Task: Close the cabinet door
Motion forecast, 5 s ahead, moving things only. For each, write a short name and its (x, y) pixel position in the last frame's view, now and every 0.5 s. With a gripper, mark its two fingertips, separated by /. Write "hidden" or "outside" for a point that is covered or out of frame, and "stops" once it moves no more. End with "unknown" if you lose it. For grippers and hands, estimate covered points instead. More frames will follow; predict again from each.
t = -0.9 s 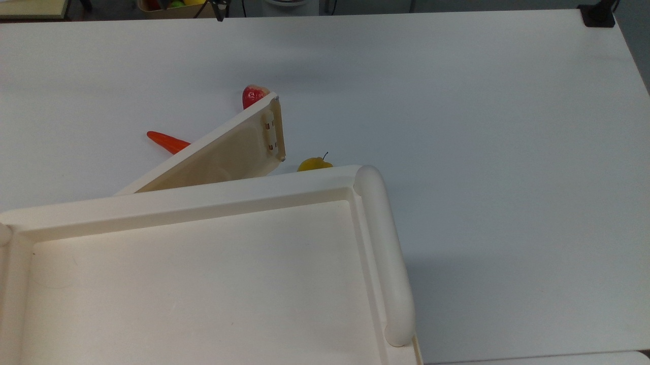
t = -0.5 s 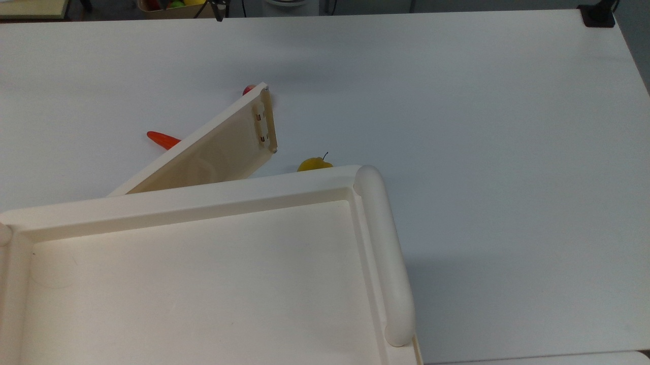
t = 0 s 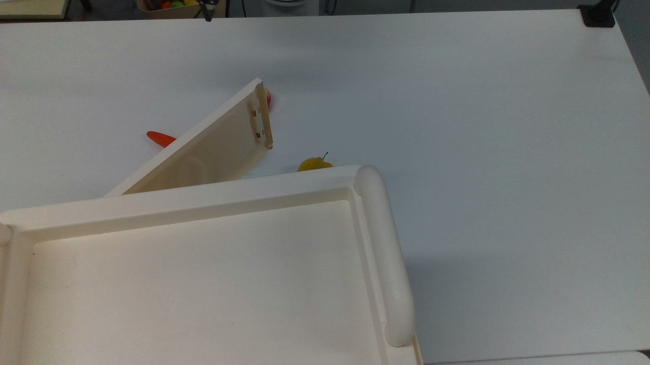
cream cabinet door: (185, 172) (182, 170) (179, 168) (175, 166) (171, 164) (167, 161) (189, 176) hidden hidden hidden hidden
gripper: (162, 12)/(211, 23) (157, 20)/(208, 28) (169, 30)/(185, 30) (171, 34)/(172, 34) (161, 81)/(162, 81) (173, 131)/(174, 131) (216, 180)/(217, 180) (264, 207)/(266, 207) (281, 222)/(283, 221) (285, 233)/(288, 233) (281, 222)/(283, 222)

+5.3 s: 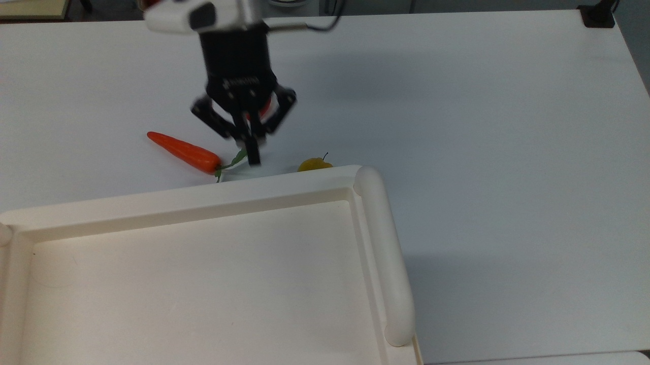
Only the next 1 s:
gripper: (255, 167)/(256, 167) (199, 67)/(207, 66) (156, 44)/(204, 47)

